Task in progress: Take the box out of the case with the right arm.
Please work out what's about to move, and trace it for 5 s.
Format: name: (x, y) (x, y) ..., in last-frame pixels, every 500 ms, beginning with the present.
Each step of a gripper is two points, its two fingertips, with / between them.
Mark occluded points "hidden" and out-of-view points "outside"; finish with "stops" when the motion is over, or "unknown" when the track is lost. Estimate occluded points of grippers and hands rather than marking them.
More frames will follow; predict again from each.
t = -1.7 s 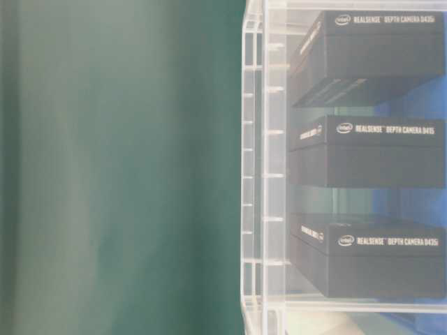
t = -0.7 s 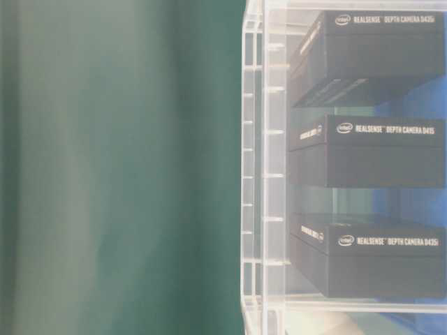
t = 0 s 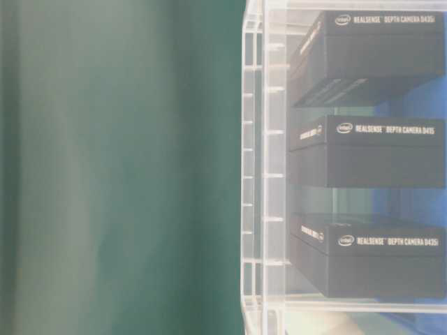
robot's right gripper: outside outside outside outside outside outside outside outside outside outside (176, 59)/outside

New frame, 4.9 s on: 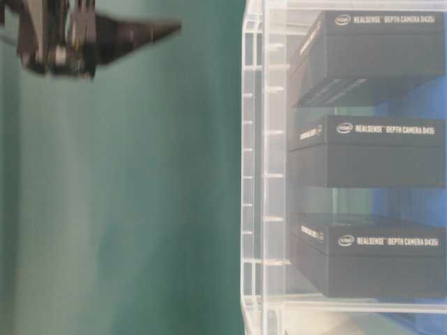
robot's right gripper: (178, 38)/outside (176, 147)/(182, 68) (181, 190)/(190, 112) (181, 191)/(190, 113) (181, 191)/(190, 113) (180, 192)/(190, 113) (181, 191)/(190, 113) (180, 192)/(190, 113) (184, 194)/(194, 115) (225, 197)/(229, 118) (268, 200)/(272, 124)

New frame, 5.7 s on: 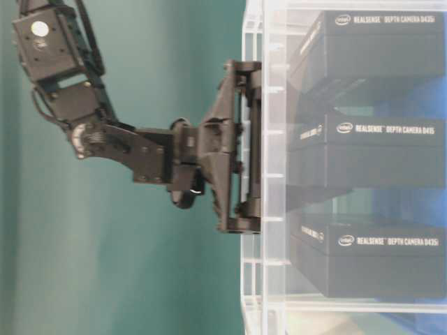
black RealSense D415 box: (369, 151) (369, 151) (369, 150) (279, 149) (197, 145) (155, 140) (155, 139) (157, 139) (157, 139) (157, 138) (118, 121)
robot's right gripper: (340, 196)/(342, 118) (349, 193)/(352, 124) (349, 188)/(352, 129) (277, 186)/(279, 127) (174, 182)/(176, 122) (153, 176)/(154, 116) (153, 176)/(154, 116) (154, 176)/(155, 116) (153, 176)/(155, 116) (151, 178)/(153, 117) (129, 181)/(131, 99)

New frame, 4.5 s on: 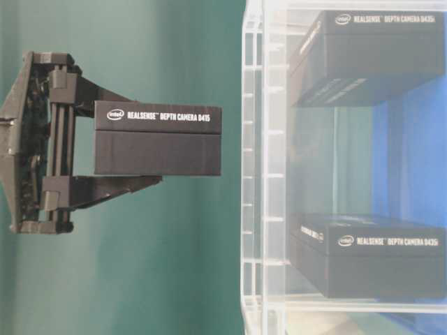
black RealSense D415 box: (158, 138) (119, 121) (101, 94) (94, 82) (286, 96) (400, 111) (415, 115) (428, 125) stops
robot's right gripper: (152, 178)/(153, 117) (130, 181)/(131, 99) (104, 171)/(109, 65) (101, 167)/(106, 57) (242, 187)/(239, 76) outside outside outside (437, 194)/(442, 36) (278, 193)/(279, 42) (236, 101)/outside

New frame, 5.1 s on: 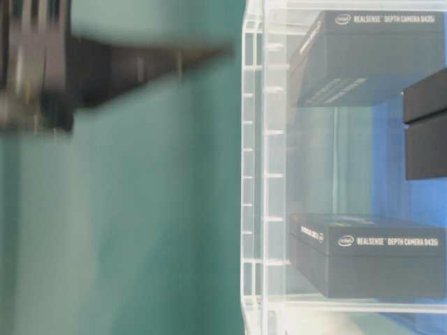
robot's right gripper: (225, 47)/outside outside outside outside outside outside (196, 2)/outside (192, 167)/(201, 85) (213, 282)/(228, 198) (209, 298)/(226, 213) (209, 300)/(226, 211)

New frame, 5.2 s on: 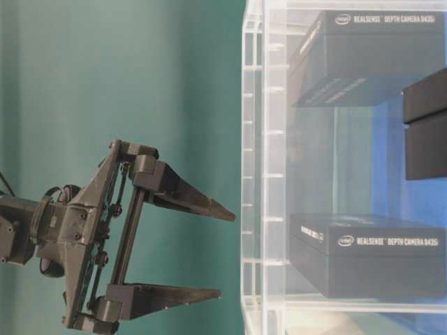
robot's right gripper: (209, 299)/(226, 210) (209, 299)/(226, 211) (209, 298)/(226, 210) (209, 298)/(226, 211) (209, 298)/(227, 211) (214, 299)/(230, 211) (222, 296)/(236, 210) (253, 293)/(264, 208) (298, 291)/(309, 209) (325, 297)/(337, 215) (330, 292)/(340, 218)

